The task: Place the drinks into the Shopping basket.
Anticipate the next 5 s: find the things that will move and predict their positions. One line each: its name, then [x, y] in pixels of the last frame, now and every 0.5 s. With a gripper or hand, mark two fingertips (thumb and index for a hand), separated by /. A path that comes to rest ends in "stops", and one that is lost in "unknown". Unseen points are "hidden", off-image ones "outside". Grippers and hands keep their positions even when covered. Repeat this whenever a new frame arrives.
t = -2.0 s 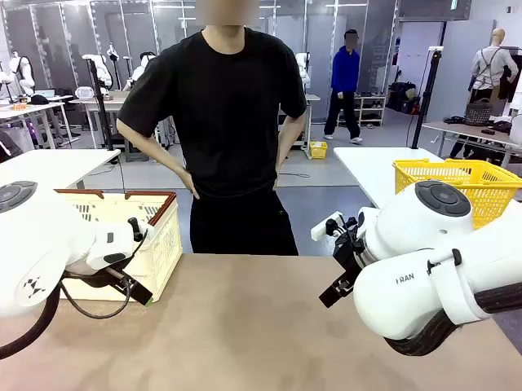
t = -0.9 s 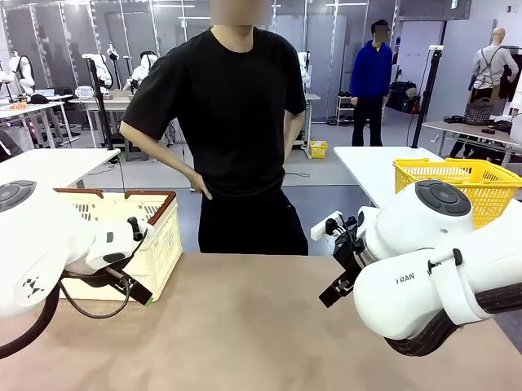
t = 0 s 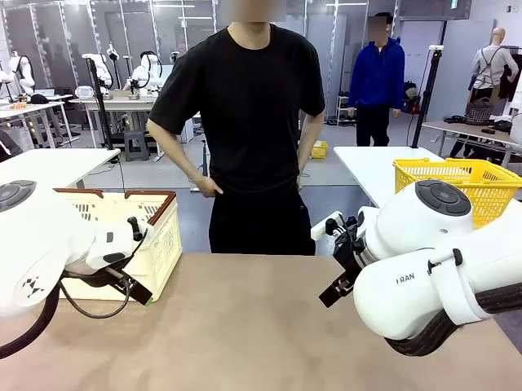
hand on the left: [223, 192]/[214, 195] [221, 228]/[219, 234] [214, 245]/[213, 251] [216, 248]/[211, 253] [217, 249]/[212, 255] [216, 249]/[211, 255] [216, 249]/[211, 255] [218, 250]/[213, 256] [226, 251]/[221, 258] [247, 251]/[241, 258] [339, 202]/[336, 209]
hand on the right: [297, 182]/[299, 191] [309, 210]/[314, 216] [305, 223]/[306, 230] [311, 213]/[314, 221] [304, 226]/[307, 232] [303, 225]/[305, 230] [303, 224]/[303, 230] [300, 220]/[302, 226] [297, 211]/[300, 218] [295, 202]/[298, 210] [315, 205]/[317, 213]
robot's left gripper: [147, 303]/[121, 285] [147, 303]/[121, 285] [147, 303]/[121, 285] [158, 298]/[131, 278] [188, 275]/[152, 258] [186, 258]/[144, 252] [188, 259]/[146, 252] [174, 262]/[133, 255] [138, 272]/[99, 271] [116, 281]/[78, 279] [126, 290]/[90, 287]
robot's right gripper: [352, 280]/[325, 301] [352, 280]/[325, 301] [352, 280]/[325, 301] [352, 268]/[323, 290] [362, 233]/[322, 253] [363, 238]/[318, 253] [363, 237]/[318, 252] [379, 248]/[337, 263] [412, 262]/[371, 271] [416, 278]/[378, 281] [415, 284]/[377, 286]

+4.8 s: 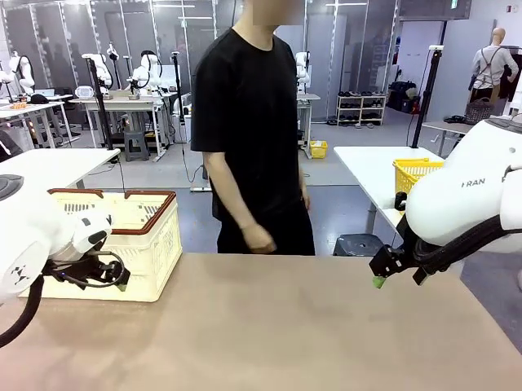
green drink can: hidden hidden hidden [406, 124] [393, 178] [399, 267] [421, 302] [423, 306] stops
hand on the left: [275, 247]/[268, 253] [407, 159]/[410, 166] [427, 165]/[434, 170] [418, 143]/[434, 151] [386, 169]/[403, 182] [398, 258]/[406, 271] [415, 285]/[427, 304] [344, 241]/[346, 250] [297, 237]/[294, 243] [266, 245]/[261, 250] [252, 245]/[248, 250]
hand on the right: [304, 204]/[308, 211] [325, 207]/[327, 215] outside [341, 215]/[342, 223] [339, 210]/[341, 218] [328, 202]/[330, 210] outside [334, 209]/[338, 214] [343, 195]/[347, 202] [368, 166]/[374, 171] [402, 163]/[414, 165]
robot's right gripper: [415, 282]/[377, 284] [416, 287]/[378, 289] [416, 285]/[377, 287] [416, 285]/[377, 287] [416, 285]/[377, 287] [416, 285]/[377, 287] [416, 285]/[377, 287] [415, 285]/[377, 287] [431, 273]/[392, 280] [465, 268]/[423, 276] [468, 270]/[428, 277]

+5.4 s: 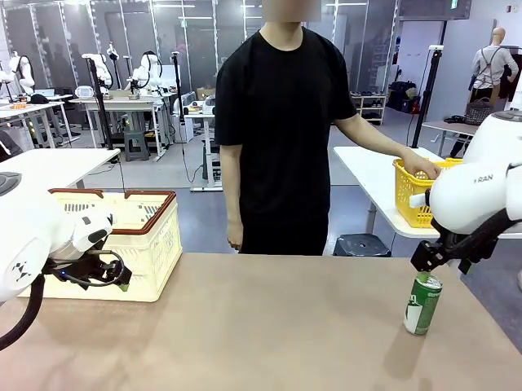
green drink can: [423, 306] [424, 306] [425, 306] [425, 305] [426, 305] [424, 295] [423, 285] [422, 274] [366, 274] [318, 278] [302, 282]
green drink can: hidden hidden hidden [287, 181] [254, 212] [227, 244] [230, 247] [233, 251] [241, 250] [246, 249] [245, 247]
hand on the left: [241, 245]/[237, 250] [259, 215]/[263, 223] [278, 186]/[289, 197] [279, 179]/[293, 191] [253, 206]/[262, 218] [227, 240]/[229, 251] [231, 243]/[230, 254] [235, 245]/[231, 257] [244, 244]/[238, 256] [249, 242]/[242, 254] [248, 241]/[241, 253]
hand on the right: [421, 176]/[435, 178] [373, 171]/[386, 177] [324, 166]/[337, 175] [294, 176]/[304, 187] [292, 209]/[293, 219] [282, 203]/[284, 210] [293, 204]/[294, 212] [303, 206]/[305, 213] [319, 207]/[322, 215] [331, 210]/[333, 218] [333, 216]/[334, 224]
robot's right gripper: [460, 272]/[422, 278] [444, 277]/[408, 281] [438, 287]/[408, 289] [431, 293]/[415, 294] [428, 293]/[417, 293] [433, 280]/[410, 281] [435, 257]/[409, 258] [433, 258]/[407, 259] [386, 260]/[362, 263] [314, 259]/[292, 264] [292, 260]/[271, 265]

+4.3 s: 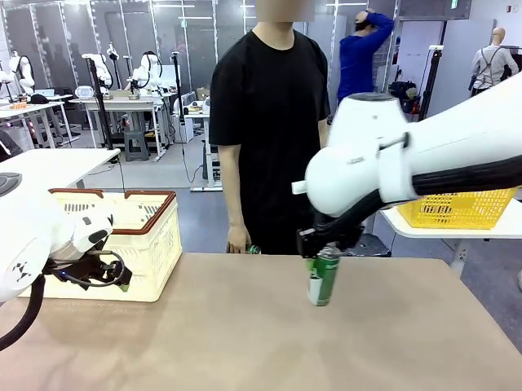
green drink can: [324, 276] [308, 281] [293, 285] [277, 289] stops
green drink can: [246, 249] [245, 248] [244, 247] [243, 245] [233, 247] [223, 249] [212, 250] [205, 251] [206, 252] [213, 252] [217, 251]
hand on the left: [250, 243]/[243, 255] [248, 241]/[241, 254] [247, 240]/[240, 252] [246, 239]/[238, 251] [236, 241]/[228, 254] [226, 243]/[218, 255] [215, 244]/[207, 257] [207, 244]/[200, 257] [208, 245]/[201, 257] [215, 245]/[208, 258] [219, 244]/[212, 256]
hand on the right: [330, 207]/[333, 216] [332, 213]/[333, 222] [334, 220]/[334, 228] [335, 226]/[334, 234] [326, 225]/[323, 231] [315, 224]/[312, 230] [299, 220]/[299, 227] [291, 218]/[293, 224] [291, 216]/[293, 222] [299, 216]/[298, 221] [304, 216]/[302, 222]
robot's left gripper: [124, 289]/[88, 287] [124, 289]/[88, 287] [124, 289]/[88, 287] [124, 289]/[88, 287] [124, 289]/[88, 287] [124, 289]/[88, 287] [124, 289]/[88, 287] [124, 289]/[88, 287] [124, 289]/[88, 287] [140, 292]/[104, 289] [162, 290]/[124, 283]
robot's right gripper: [334, 261]/[312, 266] [297, 259]/[276, 264] [287, 268]/[267, 274] [286, 273]/[263, 279] [289, 271]/[258, 279] [294, 256]/[260, 268] [321, 240]/[285, 256] [420, 262]/[383, 281] [457, 273]/[422, 287] stops

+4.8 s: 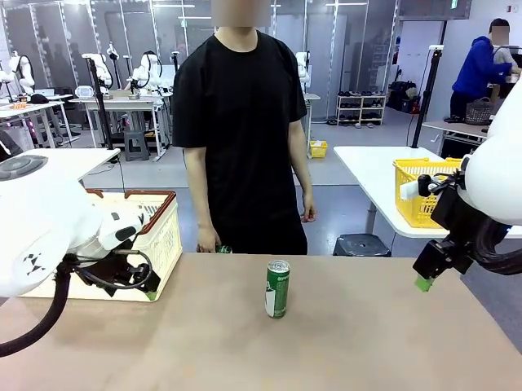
green drink can: [218, 251] [216, 250] [214, 249] [214, 248] [219, 246] [239, 238] hidden [275, 173] stops
hand on the left: [219, 244]/[213, 257] [218, 244]/[211, 256] [216, 243]/[209, 255] [215, 242]/[208, 254] [220, 239]/[213, 252] [238, 231]/[236, 245] [262, 192]/[268, 205] [261, 171]/[272, 183] stops
hand on the right: [304, 216]/[303, 222] [303, 216]/[302, 222] [301, 216]/[301, 222] [301, 217]/[301, 222] [304, 218]/[304, 223] [304, 217]/[303, 224] [290, 188]/[291, 199] [282, 166]/[287, 182] stops
robot's left gripper: [154, 297]/[116, 292] [171, 279]/[133, 271] [206, 264]/[170, 257] [250, 262]/[216, 254] [279, 258]/[246, 250] [304, 254]/[271, 244] [302, 255]/[271, 245] [294, 261]/[264, 249] [293, 269]/[263, 259] [290, 282]/[260, 272] [294, 284]/[264, 276]

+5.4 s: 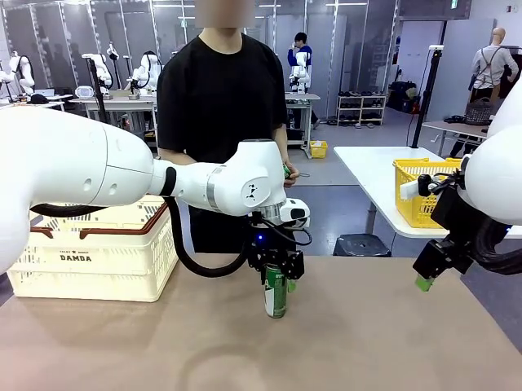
green drink can: [277, 289] [275, 279] [274, 269] [267, 250] [253, 219] [249, 210] [232, 202] [182, 178] [132, 162] [110, 181] [98, 195]
green drink can: [277, 173] [289, 174] [300, 174] [310, 174] [318, 174] [315, 173] [303, 173] [290, 173] [277, 174] [269, 173] [269, 172]
hand on the left: [263, 170]/[274, 182] [276, 170]/[286, 183] [288, 170]/[297, 183] [299, 170]/[307, 183] [307, 170]/[316, 184] [306, 169]/[314, 184] [295, 169]/[304, 183] [282, 170]/[290, 184] [268, 171]/[277, 184] [261, 171]/[269, 184] [261, 170]/[270, 182]
hand on the right: [285, 165]/[285, 182] [295, 164]/[296, 182] [306, 163]/[307, 181] [316, 163]/[318, 181] [326, 162]/[327, 180] [324, 161]/[323, 181] [311, 160]/[310, 181] [297, 161]/[295, 181] [283, 161]/[281, 182] [275, 160]/[274, 181] [274, 159]/[274, 179]
robot's left gripper: [291, 289]/[270, 283] [283, 286]/[278, 285] [288, 283]/[269, 277] [285, 245]/[264, 240] [269, 212]/[247, 208] [261, 204]/[239, 202] [250, 200]/[228, 197] [192, 161]/[169, 162] [145, 156]/[121, 161] [119, 175]/[95, 181] [108, 192]/[85, 199]

